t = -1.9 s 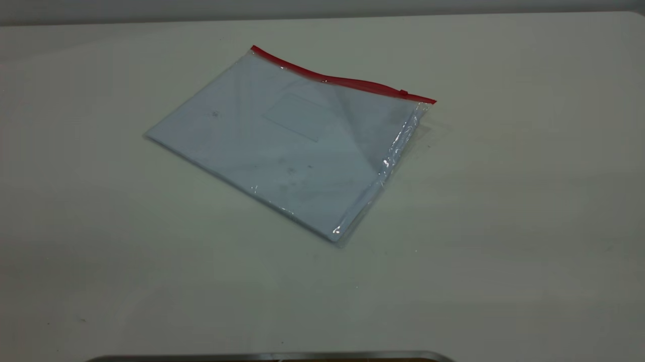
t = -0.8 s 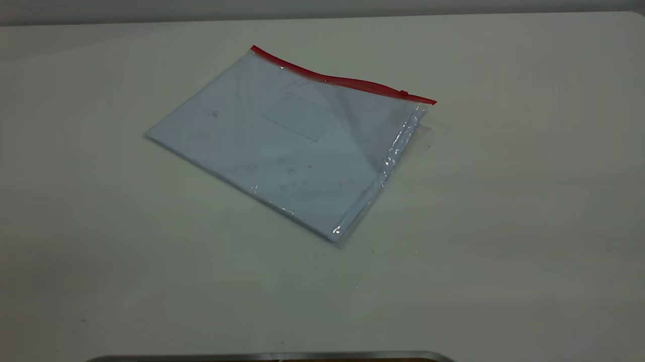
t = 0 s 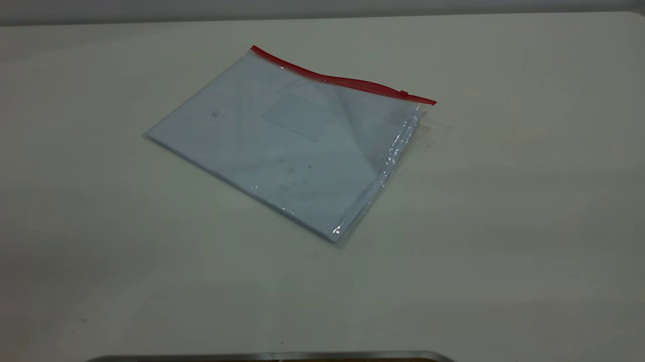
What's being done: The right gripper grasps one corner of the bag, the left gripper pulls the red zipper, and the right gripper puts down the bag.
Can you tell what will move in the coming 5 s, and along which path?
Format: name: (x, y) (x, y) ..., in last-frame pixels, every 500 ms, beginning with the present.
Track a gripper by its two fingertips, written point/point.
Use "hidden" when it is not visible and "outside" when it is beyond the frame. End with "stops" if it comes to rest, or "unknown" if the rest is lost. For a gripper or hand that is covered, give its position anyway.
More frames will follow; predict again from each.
clear plastic bag with red zipper: (293, 140) (293, 140) (293, 140) (293, 140) (293, 140) (292, 138) (290, 137) (296, 148) (324, 195) (279, 178) (278, 177)
robot's left gripper: outside outside outside outside outside outside outside outside (179, 20)/(201, 20) (296, 41)/(307, 41) (358, 70)/(368, 73)
robot's right gripper: outside outside (573, 33)/(600, 36) (439, 109)/(459, 114) (411, 116)/(428, 122) (397, 104)/(414, 109) (392, 108)/(408, 114) (381, 109)/(382, 110) (422, 97)/(423, 97) (363, 93)/(364, 93) (361, 91)/(362, 91)

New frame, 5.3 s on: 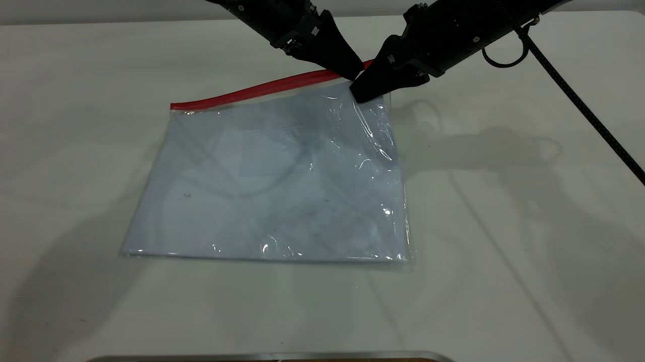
clear plastic bag with red zipper: (278, 176) (291, 162) (304, 148) (306, 137) (308, 125) (317, 128) (325, 149) (325, 155) stops
robot's left gripper: (360, 74)/(369, 77) (364, 71)/(366, 72) (331, 59)/(332, 59) (267, 65)/(268, 66) (206, 80)/(208, 81) (188, 84)/(190, 85) outside outside outside outside outside
robot's right gripper: (361, 91)/(362, 91) (367, 82)/(369, 82) (381, 47)/(382, 47) (381, 30)/(382, 31) (381, 15)/(382, 15) (388, 9)/(389, 9) (399, 66)/(404, 68) (469, 74)/(494, 68) outside outside outside

